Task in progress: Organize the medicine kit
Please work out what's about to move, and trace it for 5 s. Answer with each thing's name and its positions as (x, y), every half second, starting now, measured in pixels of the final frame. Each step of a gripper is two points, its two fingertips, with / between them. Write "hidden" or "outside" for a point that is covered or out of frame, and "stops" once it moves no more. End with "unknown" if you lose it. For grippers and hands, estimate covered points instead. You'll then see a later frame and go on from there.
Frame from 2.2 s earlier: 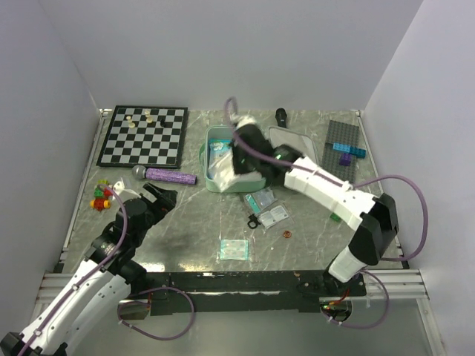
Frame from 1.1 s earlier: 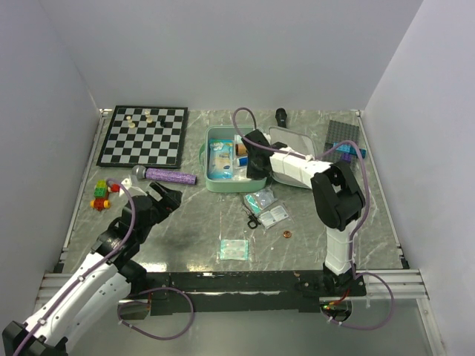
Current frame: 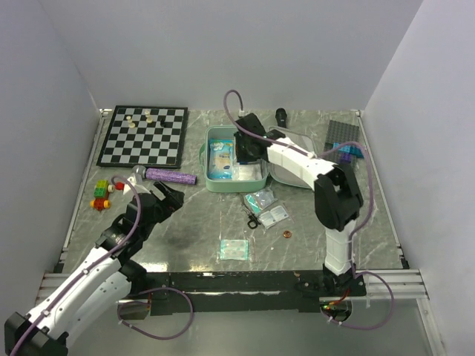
clear bag with teal header: (260, 200) (260, 200) (260, 200) (260, 200) (260, 200) (260, 199) (260, 198) (262, 194) (247, 179) (229, 166) (226, 166)
robot's right gripper: (238, 160)/(243, 159) (239, 172)/(243, 172) (246, 179)/(250, 178) (243, 159)/(251, 157) (264, 222)/(278, 218) (266, 206)/(281, 206) (263, 203)/(274, 202) (272, 202)/(272, 202) (259, 187)/(259, 187) (231, 164)/(231, 164) (232, 174)/(232, 174)

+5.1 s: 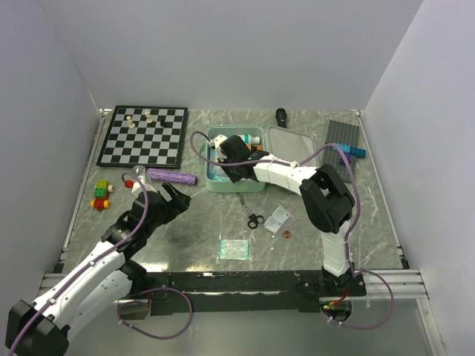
clear bag with teal header: (226, 166) (229, 160) (231, 184) (231, 188) (230, 193) (229, 187) (225, 177) (220, 172) (221, 171) (235, 166) (237, 166)
robot's left gripper: (170, 209)/(189, 197) (173, 196)/(192, 186) (205, 174)/(216, 177) (215, 180)/(226, 183) (222, 182)/(224, 182) (224, 181)/(224, 181) (214, 165)/(214, 165) (214, 159)/(214, 159) (215, 161)/(215, 161) (205, 159)/(216, 147) (183, 177)/(195, 166)
robot's right gripper: (232, 174)/(232, 174) (237, 154)/(237, 154) (239, 188)/(239, 188) (235, 192)/(235, 192) (235, 198)/(235, 198) (234, 200)/(244, 192) (233, 192)/(253, 176) (220, 182)/(241, 163) (219, 164)/(219, 164) (231, 162)/(231, 162) (237, 158)/(237, 158)

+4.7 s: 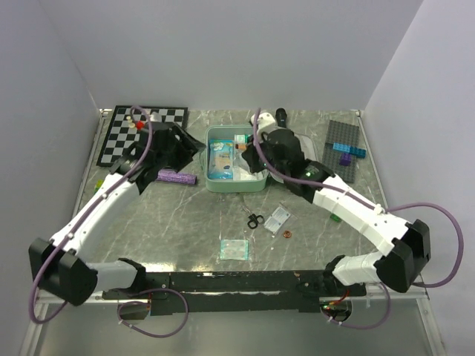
clear bag with teal header: (246, 163) (232, 168) (226, 171) (225, 173) stops
clear bag of white wipes: (277, 220) (277, 220) (277, 220) (277, 220) (277, 220) (277, 220) (277, 220) (277, 220) (277, 220) (277, 220) (268, 205)
robot's left gripper: (192, 158)/(204, 146) (180, 189)/(192, 178) (178, 196)/(190, 185) (179, 198)/(190, 187) (180, 197)/(190, 186) (180, 199)/(191, 188) (181, 199)/(192, 188) (181, 199)/(192, 189) (181, 201)/(192, 190) (183, 203)/(194, 193) (184, 205)/(195, 194)
robot's right gripper: (242, 155)/(242, 155) (228, 159)/(228, 159) (219, 162)/(219, 162) (223, 168)/(223, 168) (216, 160)/(216, 160) (217, 170)/(217, 170) (229, 176)/(229, 176) (227, 169)/(238, 168) (253, 187)/(267, 185) (272, 219)/(285, 217) (275, 221)/(275, 221)

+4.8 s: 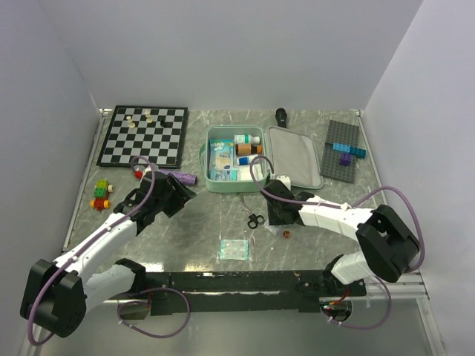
clear bag of white wipes: (277, 220) (258, 189) (241, 164) (225, 165) stops
small black-handled scissors: (251, 214) (251, 214) (251, 214) (251, 214) (251, 214) (251, 214) (250, 215) (250, 215) (249, 216) (248, 221) (250, 226)
robot's right gripper: (272, 221)/(279, 220) (274, 211)/(274, 211) (239, 158)/(239, 158) (224, 163)/(224, 163) (219, 158)/(231, 150) (250, 206)/(263, 200) (235, 211)/(247, 205) (240, 214)/(251, 208) (242, 213)/(249, 210) (245, 227)/(253, 223) (237, 218)/(247, 213)

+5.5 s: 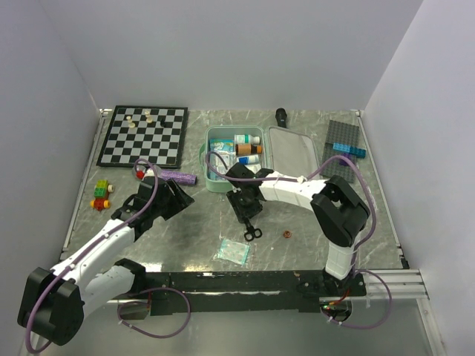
robot's right gripper: (240, 221)/(249, 216) (241, 218)/(249, 215) (242, 218)/(249, 215) (243, 217)/(249, 215) (245, 217)/(247, 216) (245, 217)/(248, 216) (248, 216)/(248, 216) (248, 214)/(248, 214) (248, 211)/(248, 211) (240, 214)/(251, 209) (240, 217)/(250, 213)

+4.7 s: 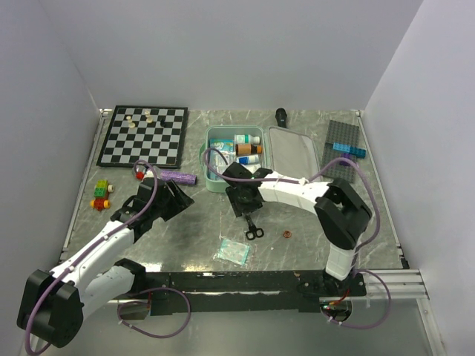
small black-handled scissors: (251, 225) (251, 225) (251, 226) (252, 226) (252, 218) (242, 181) (236, 161) (234, 167) stops
robot's right gripper: (239, 215)/(250, 210) (240, 217)/(250, 213) (245, 214)/(248, 213) (249, 215)/(251, 214) (249, 210)/(251, 209) (236, 163)/(238, 163) (231, 146)/(234, 146) (226, 149)/(239, 147) (270, 195)/(282, 194) (280, 226)/(292, 225) (280, 233)/(291, 232)

